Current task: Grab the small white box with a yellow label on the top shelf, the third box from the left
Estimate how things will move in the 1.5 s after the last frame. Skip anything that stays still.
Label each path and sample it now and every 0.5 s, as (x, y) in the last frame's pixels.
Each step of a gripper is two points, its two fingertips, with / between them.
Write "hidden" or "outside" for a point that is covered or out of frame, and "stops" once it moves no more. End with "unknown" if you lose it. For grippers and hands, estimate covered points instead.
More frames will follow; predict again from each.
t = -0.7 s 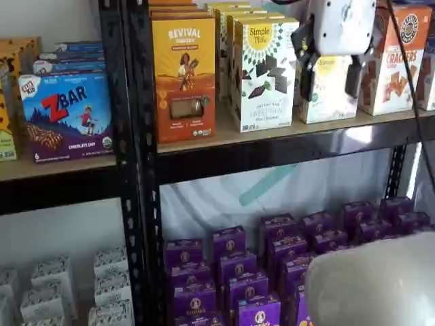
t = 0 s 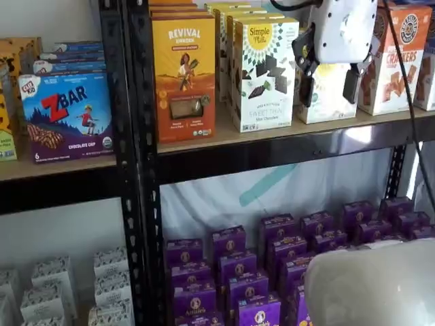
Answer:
white gripper with black fingers: (306, 106)/(350, 103) (315, 92)/(355, 87) (319, 80)/(357, 76) (321, 70)/(358, 66)

